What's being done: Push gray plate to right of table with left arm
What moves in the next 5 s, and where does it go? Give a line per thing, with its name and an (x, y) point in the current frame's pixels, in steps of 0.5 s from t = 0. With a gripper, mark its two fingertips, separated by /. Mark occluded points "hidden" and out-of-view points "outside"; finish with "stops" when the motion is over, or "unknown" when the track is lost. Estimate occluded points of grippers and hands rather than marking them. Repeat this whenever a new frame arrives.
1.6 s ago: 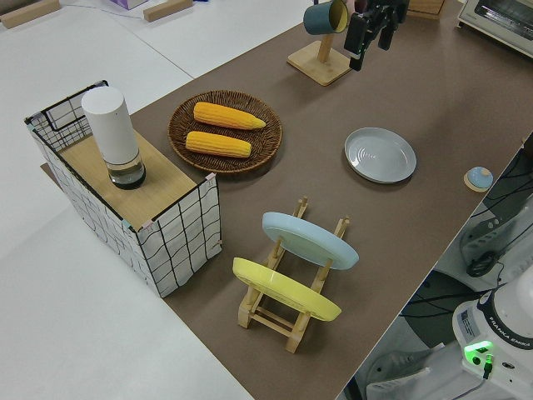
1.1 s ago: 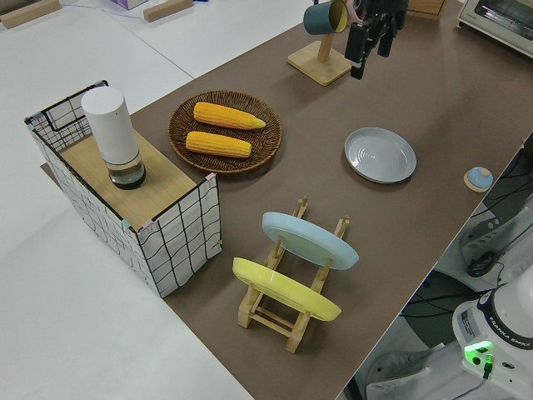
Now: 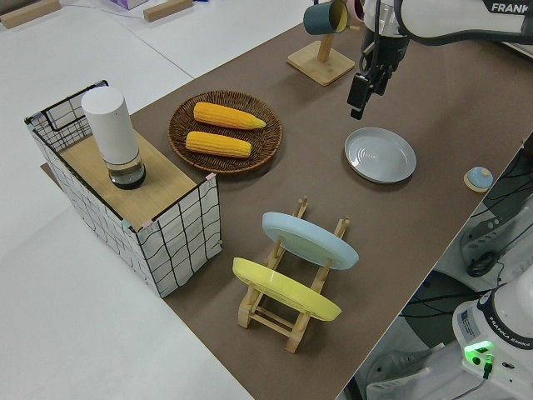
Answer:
gray plate: (381, 155) (381, 155) (381, 155) (381, 155) (381, 155) (381, 154) (381, 153) (381, 152) (388, 142) (396, 129) (404, 117)
black robot gripper: (356, 118)/(379, 93) (358, 139)/(379, 115) (360, 161)/(379, 137) (360, 176)/(378, 153) (357, 181)/(375, 158) (357, 182)/(372, 162) (360, 178)/(369, 165) (363, 174)/(366, 168) (372, 164)/(375, 159) (384, 151)/(387, 147) (396, 139)/(398, 135)

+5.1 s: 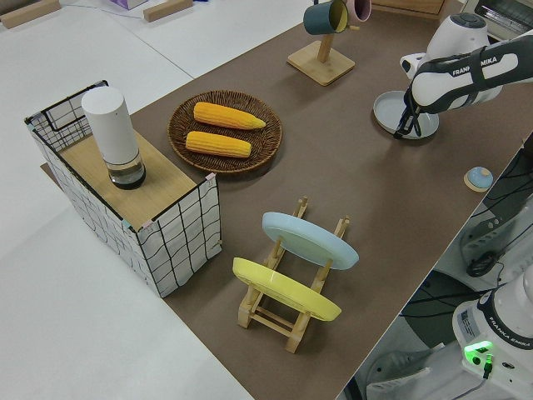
gray plate: (406, 115) (413, 104) (420, 92) (427, 83) (435, 76) (441, 72) (443, 69) stops
black robot gripper: (397, 138)/(400, 133) (406, 125)/(409, 121) (415, 113)/(418, 109) (424, 104)/(426, 99) (433, 96)/(435, 92) (439, 92)/(442, 88) (439, 89)/(446, 84) (435, 84)/(444, 75) (421, 72)/(432, 59) (406, 61)/(421, 42) (388, 54)/(404, 34)

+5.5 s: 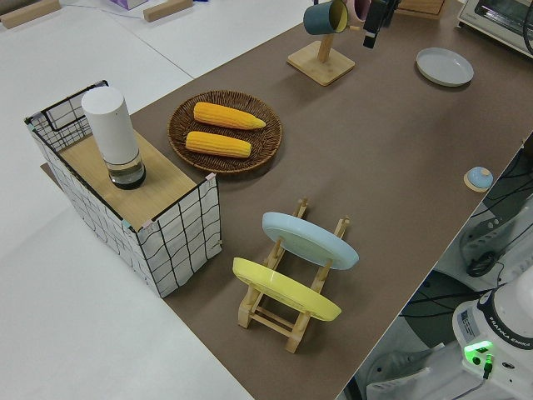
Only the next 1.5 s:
black robot gripper: (368, 47)/(386, 26) (365, 63)/(386, 42) (361, 80)/(385, 58) (358, 95)/(384, 73)

